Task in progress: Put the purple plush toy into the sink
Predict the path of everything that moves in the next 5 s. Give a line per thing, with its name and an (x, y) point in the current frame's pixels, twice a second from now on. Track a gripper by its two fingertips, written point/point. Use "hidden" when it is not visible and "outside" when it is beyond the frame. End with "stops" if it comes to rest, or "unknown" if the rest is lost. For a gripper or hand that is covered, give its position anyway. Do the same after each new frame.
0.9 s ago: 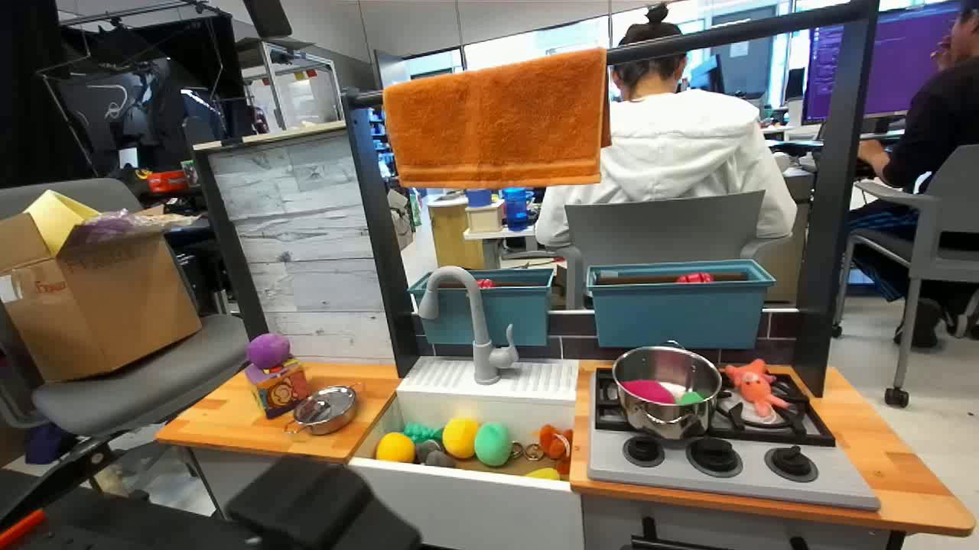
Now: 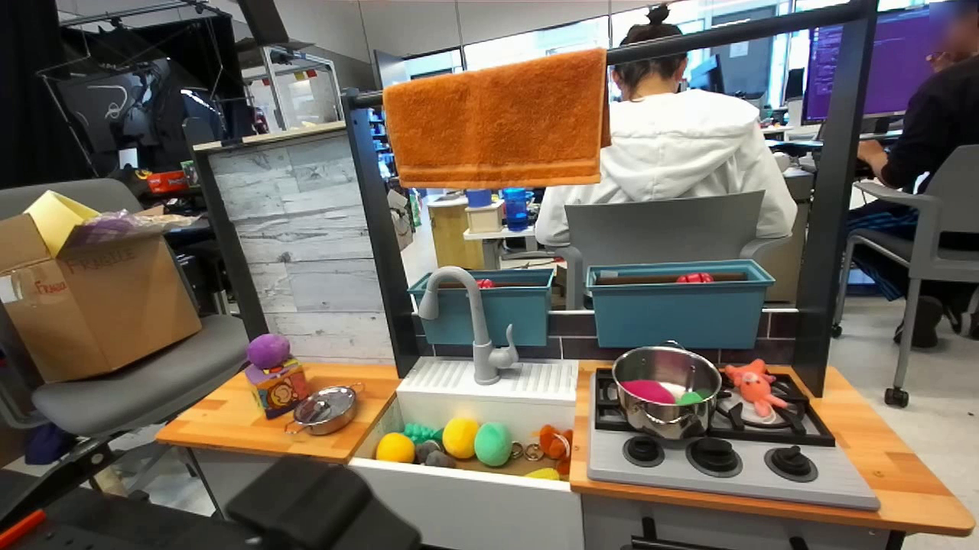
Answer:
gripper: outside/(287, 44) (312, 111)/(233, 140) (256, 170)/(195, 203) (209, 231)/(142, 248) (247, 257)/(190, 275) (253, 286)/(203, 307) (255, 297)/(205, 315) (276, 308)/(228, 325) (282, 321)/(235, 337) (289, 325)/(243, 342) (291, 325)/(245, 342)

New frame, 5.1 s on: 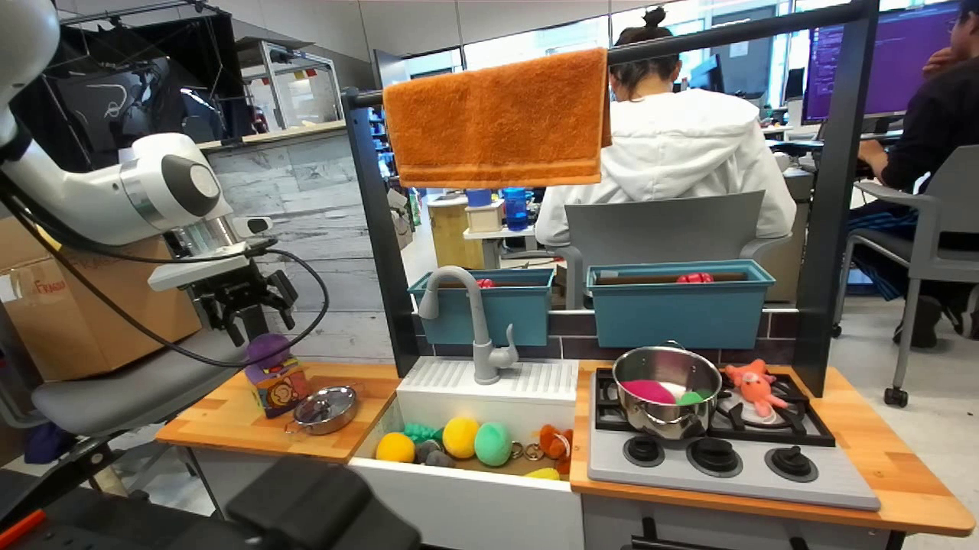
purple plush toy: (269, 351) (270, 351) (274, 351) (281, 351) (288, 351) (303, 351) (364, 353) (444, 356) (454, 343) (460, 353) (453, 442)
gripper: (291, 326)/(244, 342) (293, 331)/(247, 347) (294, 338)/(255, 352) (284, 341)/(267, 347) (284, 344)/(272, 348) (302, 346)/(291, 350) (373, 349)/(364, 352) (453, 358)/(444, 359) (467, 347)/(460, 348) (466, 324)/(453, 326) (467, 312)/(444, 317)

